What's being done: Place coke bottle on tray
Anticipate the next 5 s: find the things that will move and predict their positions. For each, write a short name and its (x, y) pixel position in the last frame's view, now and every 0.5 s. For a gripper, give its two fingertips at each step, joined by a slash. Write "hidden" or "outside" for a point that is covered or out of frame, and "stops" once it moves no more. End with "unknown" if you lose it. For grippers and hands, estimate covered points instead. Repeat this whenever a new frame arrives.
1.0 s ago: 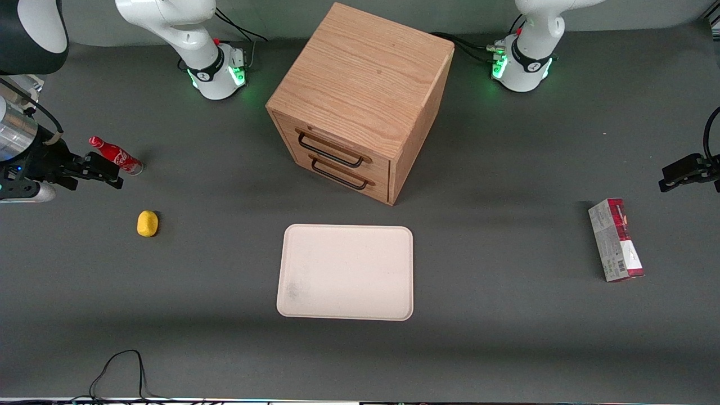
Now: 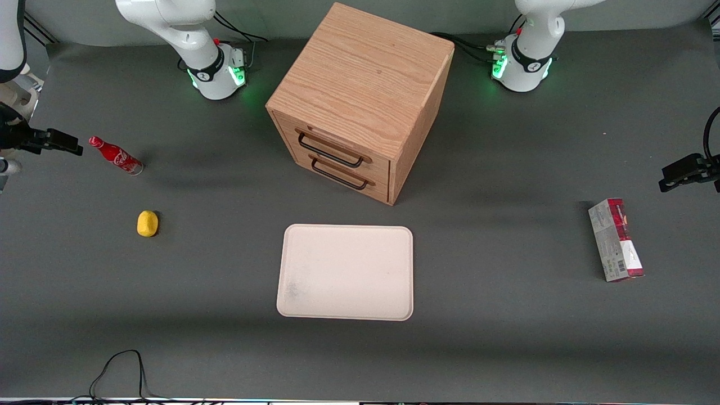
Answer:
red coke bottle: (118, 156) (118, 156) (118, 156) (118, 156) (117, 158) (117, 161) (110, 167) (136, 201) (226, 260) (277, 282) (284, 293)
left gripper: (82, 153)/(78, 141) (97, 144)/(93, 131) (111, 140)/(108, 127) (111, 143)/(109, 131) (108, 145)/(106, 134) (107, 148)/(104, 137) (98, 153)/(93, 140) (126, 187)/(123, 172) (221, 248)/(221, 234) (280, 273)/(282, 260) (287, 283)/(290, 271)

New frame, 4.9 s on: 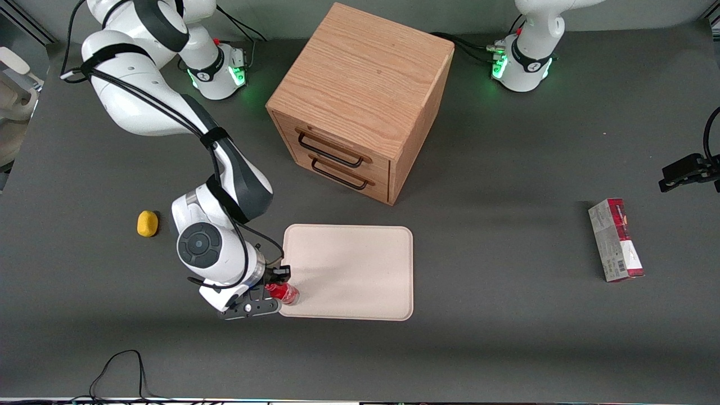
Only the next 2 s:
left gripper: (287, 282)/(289, 271) (291, 285)/(292, 274) (275, 269)/(276, 256) (198, 213)/(200, 199) (149, 164)/(148, 147)

